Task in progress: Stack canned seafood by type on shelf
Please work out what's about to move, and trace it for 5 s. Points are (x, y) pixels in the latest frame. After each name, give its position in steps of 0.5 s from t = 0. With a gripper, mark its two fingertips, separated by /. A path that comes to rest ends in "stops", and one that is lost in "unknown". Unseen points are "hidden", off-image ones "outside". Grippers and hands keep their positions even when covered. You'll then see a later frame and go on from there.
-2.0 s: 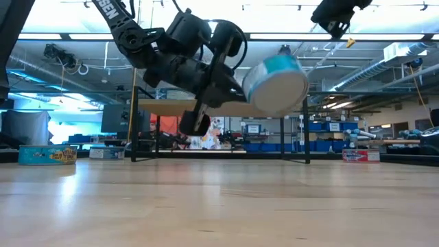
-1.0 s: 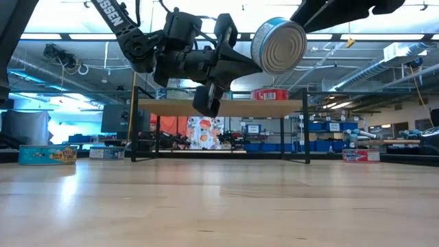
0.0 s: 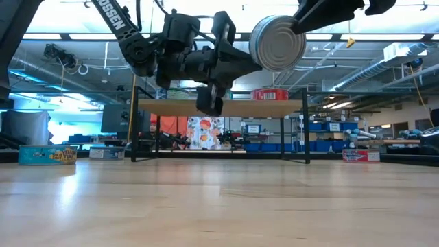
teal tuna can: (277, 43) (275, 26) (273, 20) (254, 36) (229, 65) (219, 79) (217, 86) (217, 90) stops
robot's left gripper: (262, 60)/(263, 56) (257, 35)/(254, 21) (235, 5)/outside (207, 16)/(208, 10) (194, 15)/(194, 13) (191, 14)/(191, 12) stops
robot's right gripper: (293, 35)/(284, 35) (292, 11)/(285, 12) (287, 10)/(283, 10) (263, 27)/(262, 25) (232, 60)/(232, 54) (220, 82)/(219, 76) (218, 85)/(219, 76) (215, 86)/(216, 76) (214, 71)/(217, 66) (231, 80)/(231, 80) (222, 85)/(222, 85)

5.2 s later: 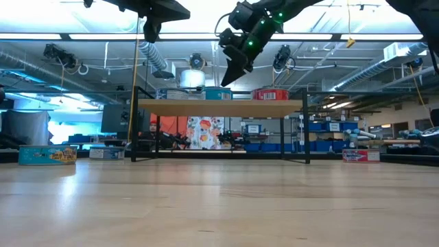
robot's left gripper: (190, 16)/(191, 14) (190, 16)/(191, 14) (190, 16)/(191, 14) (190, 16)/(191, 14) (190, 16)/(191, 14) (190, 16)/(191, 14) (190, 16)/(191, 14) (190, 16)/(190, 14) (190, 16)/(190, 14) (190, 16)/(190, 14) (185, 7)/(185, 7)
robot's right gripper: (222, 85)/(222, 85) (218, 75)/(218, 75) (219, 89)/(219, 89) (224, 86)/(224, 86) (212, 87)/(212, 87) (211, 80)/(211, 81) (225, 84)/(226, 84) (225, 87)/(225, 87) (223, 89)/(223, 89) (227, 57)/(228, 57) (203, 39)/(203, 39)

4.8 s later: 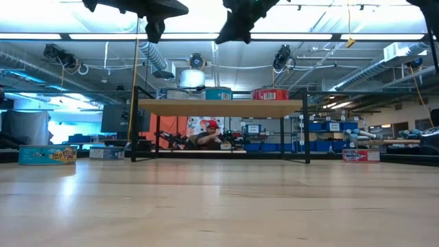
robot's left gripper: (188, 11)/(188, 10) outside outside outside (179, 18)/(179, 18) (164, 33)/(164, 33) (98, 63)/(98, 63) (103, 91)/(104, 91) (103, 125)/(103, 125) (112, 139)/(112, 139) (105, 151)/(105, 151)
robot's right gripper: (216, 43)/(216, 43) (193, 37)/(193, 37) (191, 32)/(191, 32) outside outside (392, 8)/(391, 9) (370, 19)/(369, 19) (353, 21)/(352, 21) (352, 21)/(352, 21) (344, 19)/(344, 19) (344, 19)/(344, 19)

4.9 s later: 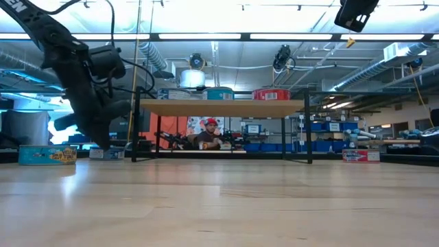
blue and white can: (107, 153) (107, 153) (106, 153) (95, 154) (97, 154) (103, 154) (109, 155) (118, 156) (128, 156) (137, 157) (147, 157)
robot's left gripper: (108, 149)/(108, 149) (105, 133)/(105, 133) (99, 149)/(99, 149) (93, 144)/(93, 144) (94, 147)/(94, 147) (97, 151)/(97, 151) (108, 146)/(108, 146) (132, 130)/(132, 130) (94, 138)/(94, 138) (131, 144)/(131, 144) (157, 120)/(157, 120)
robot's right gripper: (344, 19)/(344, 19) (344, 19)/(343, 20) (342, 20)/(342, 21) (338, 18)/(338, 19) (335, 16)/(335, 17) (335, 16)/(335, 17) (335, 16)/(335, 17) (336, 15)/(336, 16) (330, 17)/(330, 18) (317, 10)/(317, 10) (310, 11)/(310, 12)

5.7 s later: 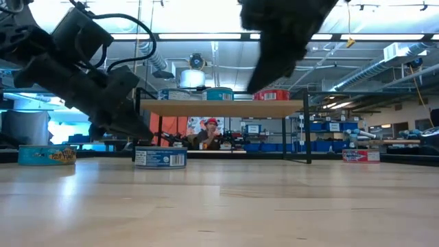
blue and white can: (160, 158) (164, 158) (172, 158) (177, 159) (179, 158) (179, 151) (180, 143) (189, 142) (195, 143) stops
robot's left gripper: (153, 138)/(153, 138) (154, 146)/(154, 146) (169, 150)/(169, 150) (170, 150)/(170, 150) (175, 153)/(175, 153) (175, 153)/(175, 153) (179, 151)/(179, 151) (182, 146)/(182, 146) (181, 144)/(181, 144) (174, 130)/(174, 130) (186, 118)/(188, 116)
robot's right gripper: (250, 93)/(250, 93) (189, 140)/(189, 140) (179, 146)/(179, 146) (182, 132)/(182, 132) (190, 141)/(190, 141) (188, 161)/(188, 161) (178, 137)/(179, 137) (185, 110)/(186, 111) (187, 113)/(187, 113) (184, 109)/(185, 109) (181, 88)/(181, 88)

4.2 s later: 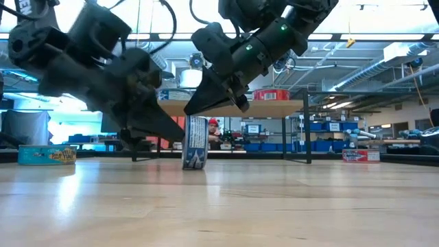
blue and white can: (195, 143) (195, 143) (195, 142) (193, 141) (190, 141) (190, 141) (193, 141) (196, 141) (195, 141) (193, 120) (181, 81)
robot's left gripper: (183, 137)/(183, 137) (177, 120)/(177, 120) (182, 119)/(184, 117) (170, 98)/(172, 94) (164, 100)/(167, 93) (162, 107)/(172, 91) (172, 125)/(190, 112) (181, 124)/(200, 110) (188, 129)/(206, 117) (195, 105)/(202, 103) (176, 65)/(180, 67)
robot's right gripper: (187, 113)/(187, 113) (180, 103)/(181, 103) (209, 81)/(209, 81) (208, 136)/(209, 136) (185, 120)/(185, 120) (185, 120)/(186, 121) (188, 119)/(188, 120) (207, 108)/(207, 108) (210, 111)/(211, 111) (210, 111)/(210, 111) (231, 91)/(231, 91)

